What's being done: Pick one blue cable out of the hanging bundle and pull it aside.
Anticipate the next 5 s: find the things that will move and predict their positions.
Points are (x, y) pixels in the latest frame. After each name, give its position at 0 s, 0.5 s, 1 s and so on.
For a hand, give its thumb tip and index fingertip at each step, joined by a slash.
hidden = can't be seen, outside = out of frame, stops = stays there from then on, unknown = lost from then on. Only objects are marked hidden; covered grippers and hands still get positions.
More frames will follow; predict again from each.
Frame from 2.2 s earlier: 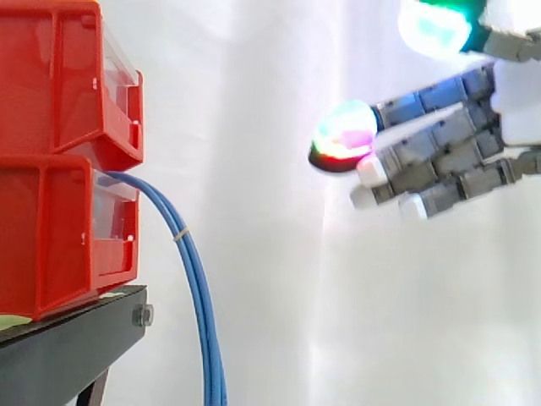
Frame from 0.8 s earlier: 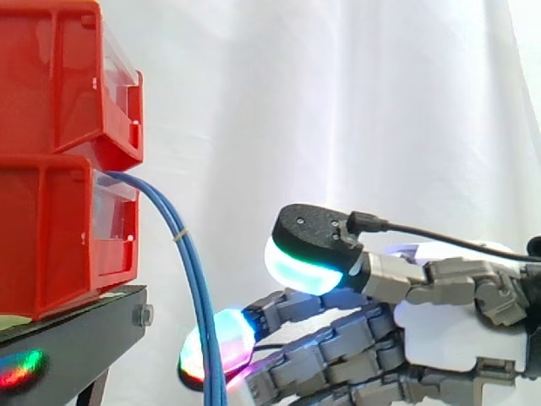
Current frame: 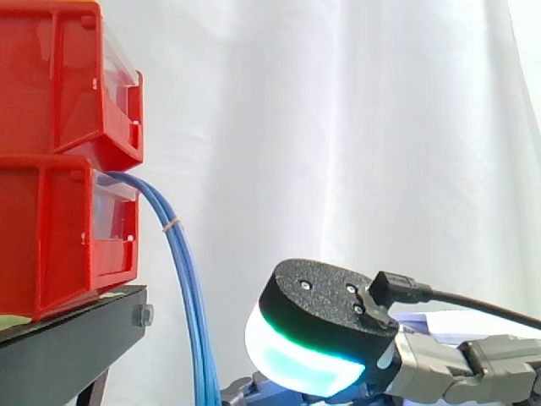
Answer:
blue cable: (188, 264) (192, 264) (214, 262) (247, 259) (243, 264) (240, 267) (236, 267) (230, 267) (229, 268) (227, 269) (222, 268)
tied pair of blue cables: (184, 264) (188, 264) (210, 262) (242, 259) (237, 264) (234, 267) (231, 267) (224, 268) (218, 268) (212, 269) (210, 269)
robot hand with glowing fingertips: (283, 362)/(165, 404) (281, 311)/(166, 404) (293, 288)/(197, 377) (304, 271)/(241, 336) (294, 297)/(243, 348) (285, 311)/(243, 354) (274, 287)/(232, 343) (261, 258)/(215, 333) (261, 268)/(217, 335) (262, 277)/(218, 338) (254, 274)/(208, 337)

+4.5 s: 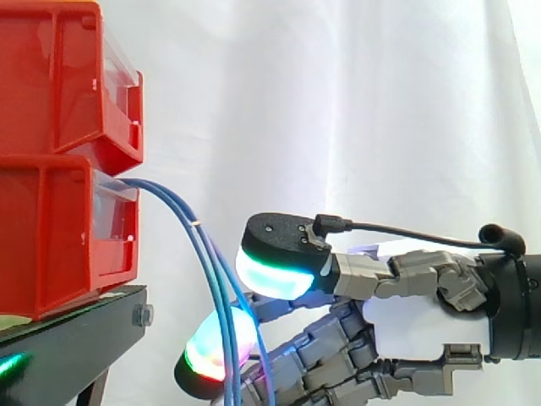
blue cable: (227, 269) (222, 268) (216, 268) (211, 267) (232, 262) (253, 256) (275, 247) (298, 225) (306, 220) (309, 220) (318, 221)
robot hand with glowing fingertips: (262, 277)/(218, 338) (254, 274)/(207, 337) (245, 271)/(196, 336) (237, 267)/(184, 335) (242, 243)/(203, 307) (248, 219)/(222, 280) (256, 198)/(241, 254) (275, 192)/(261, 231) (277, 190)/(268, 225) (278, 191)/(272, 226) (293, 198)/(288, 230)

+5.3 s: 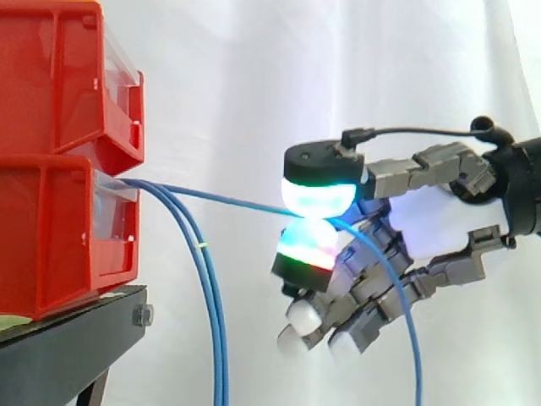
blue cable: (333, 222) (349, 214) (342, 206) (343, 204) (349, 203) (350, 184) (357, 189) (353, 218) (336, 265) stops
robot hand with glowing fingertips: (311, 203)/(309, 233) (349, 205)/(336, 229) (338, 189)/(338, 224) (340, 186)/(338, 222) (347, 188)/(340, 219) (344, 170)/(338, 201) (345, 173)/(340, 203) (355, 203)/(347, 233) (367, 255)/(356, 285) stops

